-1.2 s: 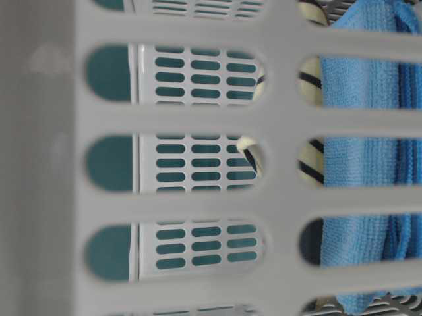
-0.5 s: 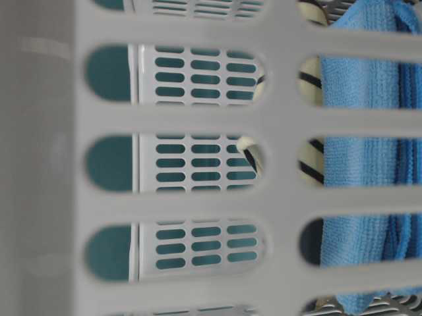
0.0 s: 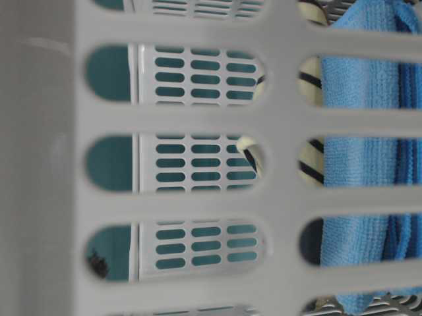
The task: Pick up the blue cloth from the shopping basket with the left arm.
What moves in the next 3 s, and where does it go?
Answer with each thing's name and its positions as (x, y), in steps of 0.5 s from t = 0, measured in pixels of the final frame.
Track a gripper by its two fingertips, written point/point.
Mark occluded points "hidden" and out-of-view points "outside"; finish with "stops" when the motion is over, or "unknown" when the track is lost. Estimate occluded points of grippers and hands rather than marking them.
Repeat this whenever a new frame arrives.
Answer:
blue cloth: (377, 155) (377, 155) (378, 154) (340, 155) (274, 158) hidden hidden
left gripper: (107, 271)/(96, 254) (240, 187)/(217, 184) (369, 155)/(341, 157) (357, 153)/(335, 158) (259, 151)/(244, 159) outside outside

